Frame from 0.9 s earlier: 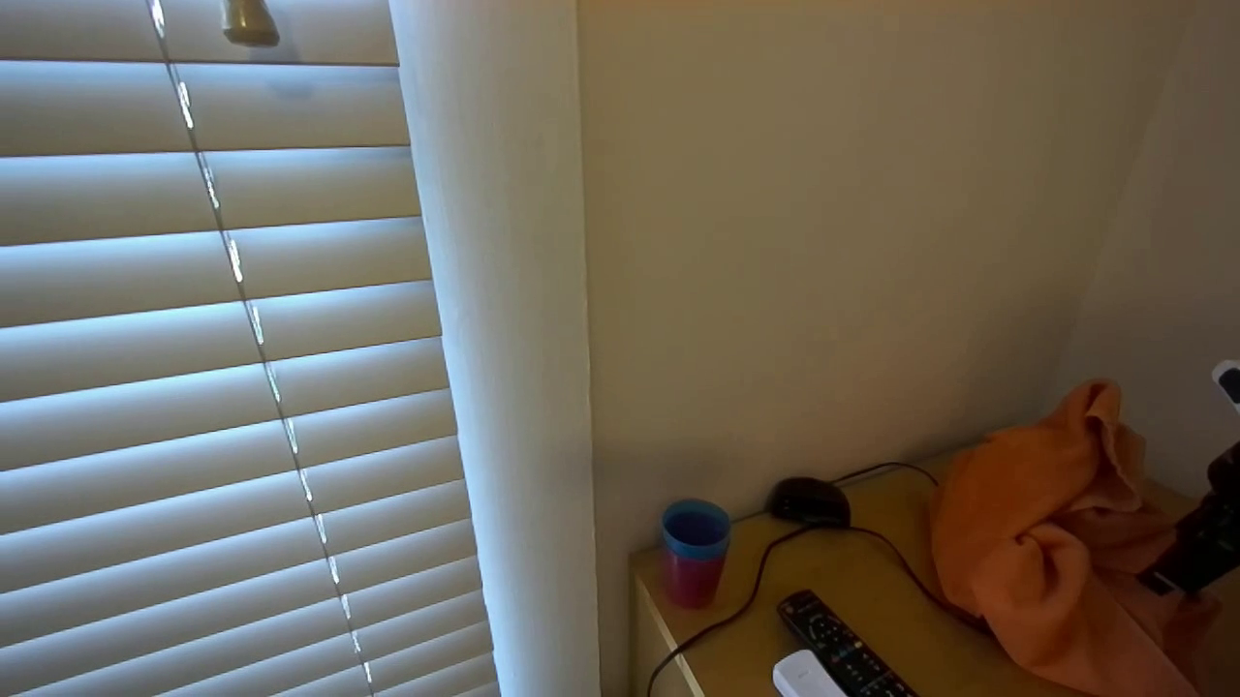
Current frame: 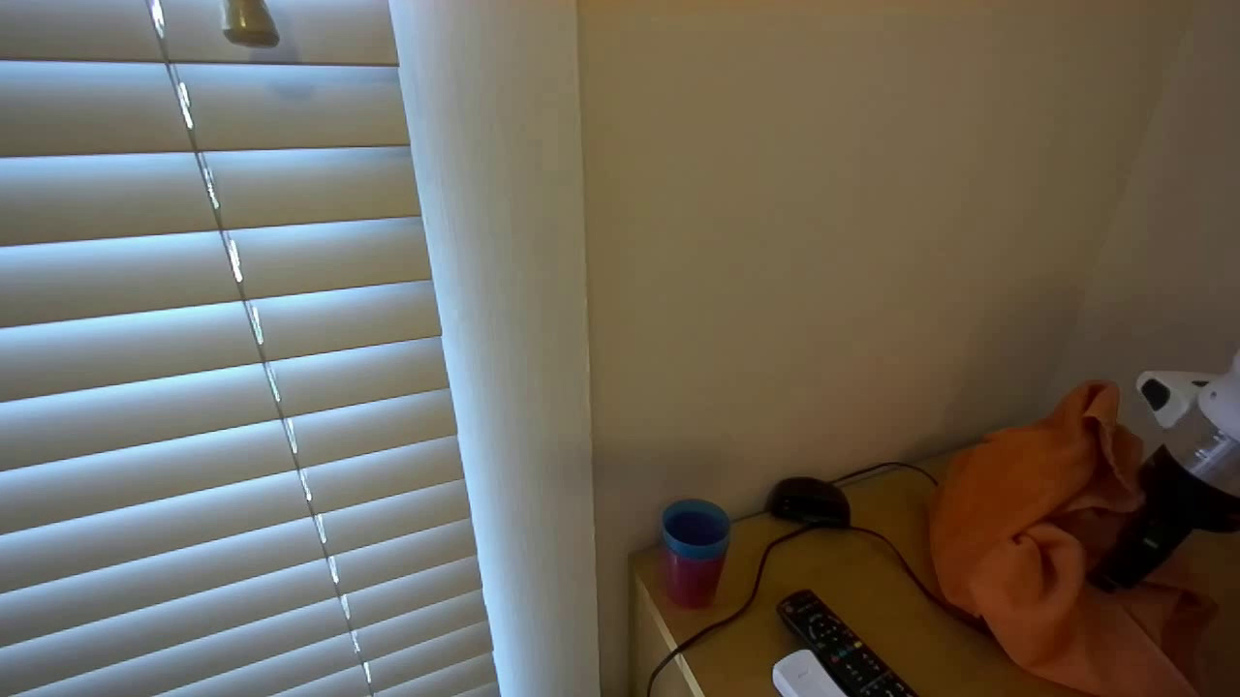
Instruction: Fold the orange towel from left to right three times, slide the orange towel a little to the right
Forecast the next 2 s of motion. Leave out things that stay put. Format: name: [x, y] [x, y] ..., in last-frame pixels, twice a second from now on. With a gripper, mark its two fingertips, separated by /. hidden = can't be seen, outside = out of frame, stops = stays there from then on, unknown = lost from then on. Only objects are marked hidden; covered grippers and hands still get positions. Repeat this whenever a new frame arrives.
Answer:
orange towel: [1060, 548] [1047, 548] [1093, 498] [1108, 498] [1122, 498]
gripper: [1135, 535]/[1101, 584] [1086, 552]/[1045, 595] [1159, 505]/[1103, 543] [1209, 507]/[1146, 547] [1223, 442]/[1169, 491]

